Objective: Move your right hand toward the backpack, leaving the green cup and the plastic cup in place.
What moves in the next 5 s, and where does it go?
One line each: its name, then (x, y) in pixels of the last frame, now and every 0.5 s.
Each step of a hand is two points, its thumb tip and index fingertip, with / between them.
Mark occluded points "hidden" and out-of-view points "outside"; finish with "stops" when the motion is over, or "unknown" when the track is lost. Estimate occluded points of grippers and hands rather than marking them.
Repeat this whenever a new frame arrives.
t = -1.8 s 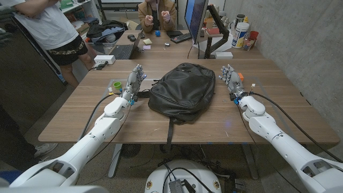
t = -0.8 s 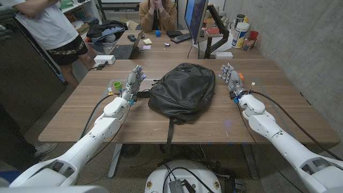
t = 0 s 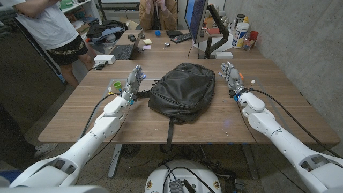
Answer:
right robot hand: (219, 73)/(222, 65) (219, 72)/(222, 63) (219, 70)/(222, 61) (219, 69)/(222, 60) (218, 67)/(221, 59) (218, 66)/(220, 57) (217, 64)/(219, 55) (217, 63)/(218, 54) (216, 62)/(217, 53) (215, 60)/(215, 52) (214, 59)/(213, 52)

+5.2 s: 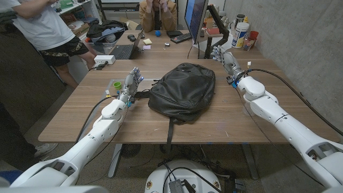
right robot hand: (213, 58)/(212, 52) (212, 57)/(211, 49) (210, 55)/(209, 46) (209, 54)/(207, 45) (207, 53)/(205, 44) (205, 52)/(202, 43) (202, 50)/(199, 42) (200, 49)/(196, 41) (197, 47)/(194, 41) (194, 46)/(192, 41) (191, 47)/(190, 41)

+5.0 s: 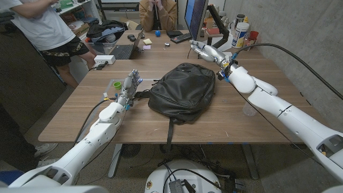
right robot hand: (191, 47)/(190, 41) (191, 47)/(190, 41) (190, 49)/(189, 43) (187, 51)/(186, 45) (185, 53)/(185, 46) (184, 54)/(184, 48) (183, 56)/(183, 49) (183, 57)/(183, 51) (182, 59)/(182, 53) (181, 61)/(181, 55) (180, 63)/(180, 56)

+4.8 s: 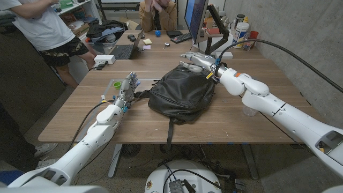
right robot hand: (180, 62)/(180, 56) (179, 64)/(180, 57) (178, 66)/(179, 59) (177, 67)/(178, 60) (177, 69)/(177, 62) (176, 70)/(177, 64) (176, 72)/(176, 66) (175, 74)/(176, 68) (175, 75)/(175, 69) stops

